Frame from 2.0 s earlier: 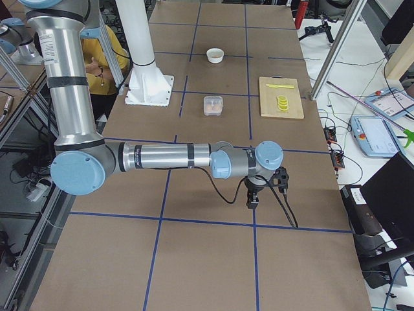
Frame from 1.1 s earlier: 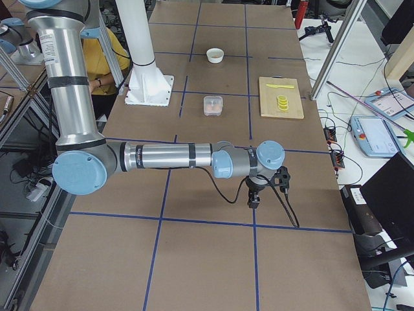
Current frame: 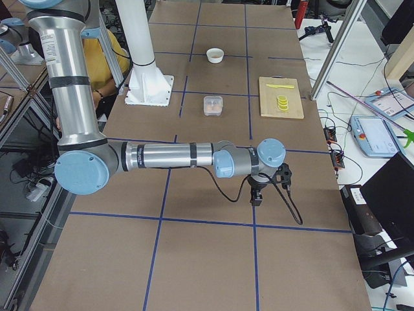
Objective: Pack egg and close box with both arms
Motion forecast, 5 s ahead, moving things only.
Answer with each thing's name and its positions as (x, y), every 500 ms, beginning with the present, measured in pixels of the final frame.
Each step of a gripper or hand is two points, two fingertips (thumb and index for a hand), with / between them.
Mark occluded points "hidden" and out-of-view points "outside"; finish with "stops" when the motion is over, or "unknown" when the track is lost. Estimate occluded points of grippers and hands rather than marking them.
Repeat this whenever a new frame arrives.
hand on the right: outside (91, 78)/(87, 82) (88, 59)/(84, 61) (87, 53)/(82, 55) outside outside outside outside outside outside outside
robot's left gripper: outside (234, 17)/(232, 19) (216, 39)/(217, 42) (206, 50)/(210, 54) stops

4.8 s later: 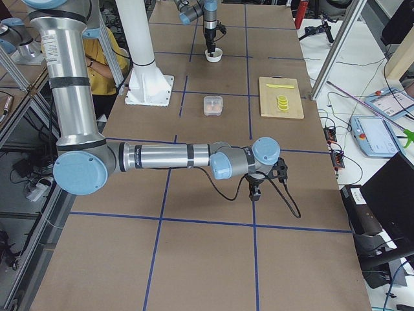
brown egg: (213, 56) (213, 56) (212, 56) (212, 56) (212, 55) (214, 52) (217, 49) (218, 56) (217, 70) (210, 88) (208, 95)
robot's left gripper: (207, 52)/(209, 55) (207, 53)/(209, 57) (207, 54)/(209, 58) (207, 55)/(209, 59) (207, 55)/(209, 58) (208, 54)/(210, 58) (215, 49)/(217, 51) (220, 49)/(223, 52) (218, 65)/(219, 69) (209, 89)/(210, 92) (207, 94)/(207, 98)

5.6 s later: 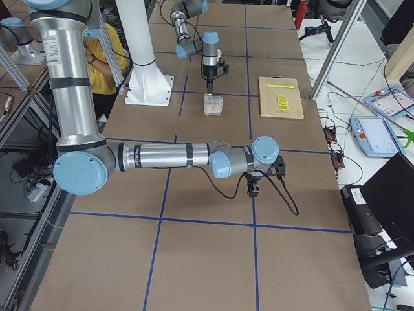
robot's left gripper: (207, 95)/(207, 98) (207, 93)/(208, 98) (217, 84)/(218, 88) (231, 56)/(230, 60) (242, 37)/(240, 41) (245, 32)/(243, 37) (249, 27)/(247, 32) (256, 12)/(252, 18) outside/(258, 2) outside outside
robot's right gripper: (246, 171)/(249, 191) (246, 171)/(249, 191) (245, 159)/(247, 178) (238, 143)/(238, 160) (222, 127)/(220, 142) (211, 109)/(209, 123) (218, 84)/(214, 97) (237, 94)/(234, 109) (265, 136)/(264, 154) (275, 172)/(276, 193) (278, 171)/(279, 193)

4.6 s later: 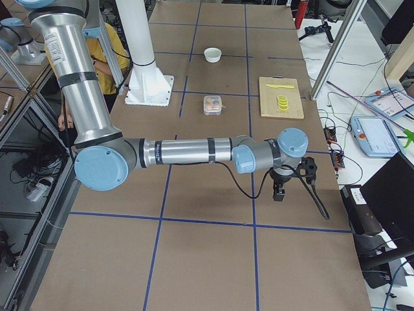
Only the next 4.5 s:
robot's right gripper: (274, 175)/(275, 197) (279, 168)/(280, 190) (276, 163)/(277, 185) (274, 168)/(277, 190) (268, 174)/(270, 196) (266, 177)/(268, 200) (265, 178)/(267, 200) (262, 181)/(265, 203) (261, 178)/(263, 200) (263, 170)/(267, 191)

